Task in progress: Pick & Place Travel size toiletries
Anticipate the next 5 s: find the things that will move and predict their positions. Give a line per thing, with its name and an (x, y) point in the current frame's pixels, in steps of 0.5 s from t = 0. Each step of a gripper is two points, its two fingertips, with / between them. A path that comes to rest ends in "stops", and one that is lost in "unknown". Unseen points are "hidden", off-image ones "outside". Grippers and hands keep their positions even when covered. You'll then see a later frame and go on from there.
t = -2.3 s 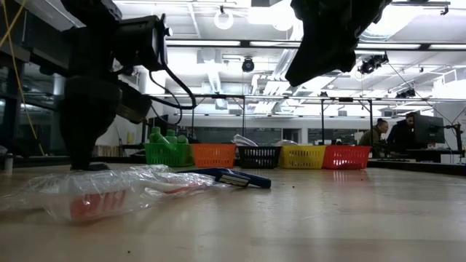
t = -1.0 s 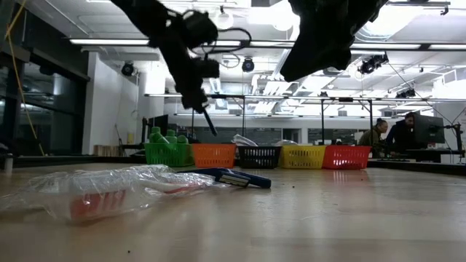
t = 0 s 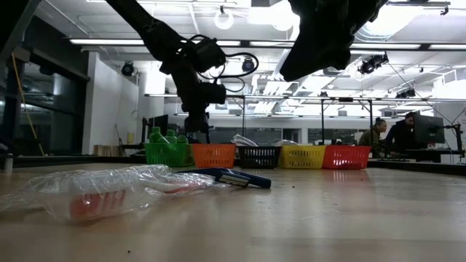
wrapped blue toothbrush: (86, 185) (86, 185) (86, 185) (86, 185) (86, 185) (86, 185) (80, 183) (73, 183) (70, 181) (77, 163) (98, 136)
robot's left gripper: (204, 127)/(204, 131) (207, 124)/(207, 131) (187, 107)/(191, 112) (153, 107)/(158, 106) (143, 119)/(157, 111) (144, 153)/(163, 148) (139, 178)/(161, 174) (122, 185)/(141, 183) (100, 189)/(106, 188) (127, 158)/(130, 158) (150, 114)/(152, 114)
robot's right gripper: (283, 74)/(286, 79) (283, 74)/(287, 79) (286, 76)/(289, 81) (287, 77)/(290, 82) (289, 78)/(291, 83) (294, 77)/(296, 83) (297, 80)/(299, 85) (297, 79)/(299, 85) (297, 79)/(299, 85) (299, 78)/(300, 83) (296, 87)/(298, 91)

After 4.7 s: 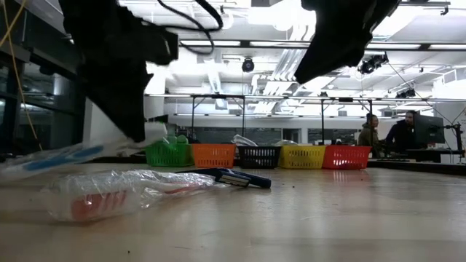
wrapped blue toothbrush: (83, 151) (121, 128) (184, 112) (234, 100) (251, 84) (258, 75) (264, 69) (266, 74) (275, 84) (279, 88) (264, 87)
robot's left gripper: (136, 140)/(138, 140) (159, 101)/(161, 102) (213, 99)/(216, 100) (253, 78)/(255, 76) (263, 65)/(264, 63) (272, 48)/(273, 45) (274, 42)/(275, 39) (265, 41)/(268, 31) (214, 41)/(217, 32) (181, 43)/(184, 35) (166, 47)/(169, 38)
robot's right gripper: (298, 78)/(300, 82) (290, 87)/(291, 92) (285, 84)/(286, 88) (279, 100)/(283, 101) (264, 95)/(268, 99) (255, 73)/(260, 82) (255, 64)/(256, 66) (257, 70)/(257, 70) (273, 82)/(274, 82) (275, 84)/(275, 84) (252, 83)/(252, 83)

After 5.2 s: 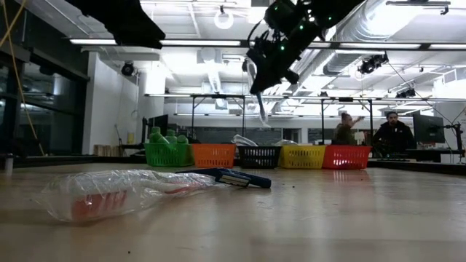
wrapped blue toothbrush: (258, 93) (258, 95) (258, 103) (259, 107) (260, 109) (256, 129) (254, 140) stops
robot's left gripper: (162, 46)/(165, 37) (163, 46)/(164, 36) (163, 46)/(164, 36) (163, 45)/(165, 35) (163, 45)/(165, 35) (163, 45)/(165, 34) (161, 48)/(163, 37) (158, 54)/(160, 43) (146, 69)/(153, 55) (147, 88)/(157, 75) (147, 89)/(156, 75)
robot's right gripper: (252, 92)/(253, 92) (253, 93)/(254, 94) (254, 95)/(255, 95) (248, 114)/(249, 114) (250, 104)/(251, 104) (252, 124)/(254, 124) (250, 123)/(253, 124) (262, 107)/(264, 107) (278, 79)/(281, 81) (293, 52)/(297, 55) (318, 59)/(320, 63)

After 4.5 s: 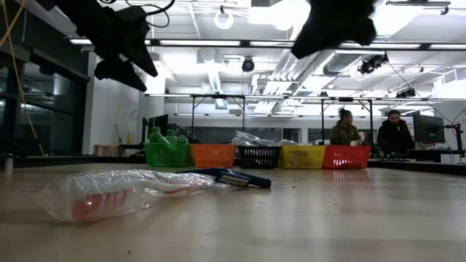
wrapped red toothbrush: (131, 194) (131, 194) (131, 194) (131, 194) (131, 194) (131, 194) (131, 194) (131, 194) (125, 193) (103, 191) (102, 188)
dark blue disposable razor: (214, 176) (214, 176) (214, 176) (214, 176) (214, 176) (214, 176) (214, 176) (214, 176) (214, 176) (218, 179) (228, 181)
robot's left gripper: (147, 88)/(157, 75) (147, 89)/(156, 75) (146, 91)/(157, 76) (151, 104)/(165, 90) (155, 138)/(174, 123) (170, 127)/(196, 107) (166, 148)/(207, 133) (147, 180)/(194, 175) (127, 193)/(170, 195) (108, 197)/(125, 199) (116, 197)/(118, 198)
robot's right gripper: (293, 52)/(297, 55) (318, 59)/(320, 63) (321, 60)/(323, 64) (333, 76)/(334, 79) (309, 72)/(312, 73) (326, 104)/(329, 104) (343, 101)/(345, 101) (348, 98)/(349, 99) (346, 98)/(347, 98) (347, 98)/(348, 99) (354, 104)/(355, 105)

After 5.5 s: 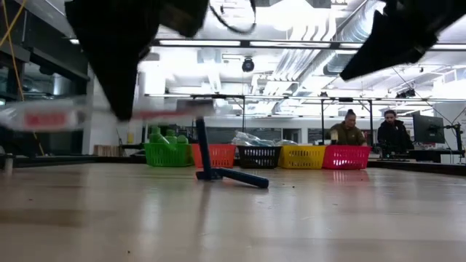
wrapped red toothbrush: (106, 114) (224, 83) (255, 86) (254, 92) (253, 102) (251, 115) (249, 124) (248, 132) (247, 137) stops
dark blue disposable razor: (205, 149) (194, 167) stops
robot's left gripper: (123, 120)/(123, 120) (225, 82)/(227, 83) (254, 86)/(256, 86) (253, 86)/(254, 85) (253, 106)/(255, 105) (250, 115)/(253, 112) (247, 129)/(250, 126) (246, 135)/(254, 128) (234, 116)/(242, 110) (233, 116)/(241, 110) (229, 108)/(237, 103)
robot's right gripper: (342, 77)/(343, 78) (328, 56)/(331, 58) (329, 58)/(331, 59) (325, 66)/(329, 67) (323, 74)/(326, 75) (323, 74)/(326, 75) stops

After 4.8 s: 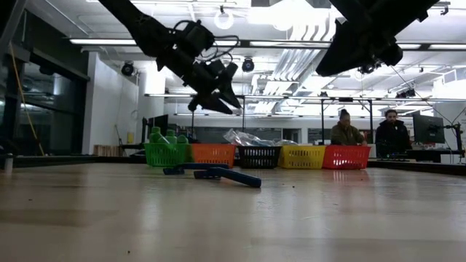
robot's left gripper: (231, 113)/(239, 108) (231, 105)/(238, 100) (227, 94)/(234, 89) (218, 81)/(225, 77) (166, 88)/(170, 83) (156, 95)/(157, 89) (154, 97)/(155, 92) (152, 99)/(153, 94) stops
robot's right gripper: (318, 72)/(322, 74) (319, 73)/(323, 75) (316, 70)/(319, 72) (298, 65)/(301, 67) (264, 63)/(267, 66) (237, 112)/(243, 115) (206, 136)/(217, 137) (192, 143)/(205, 143) (190, 166)/(203, 164) (200, 176)/(208, 174) (203, 165)/(204, 165)

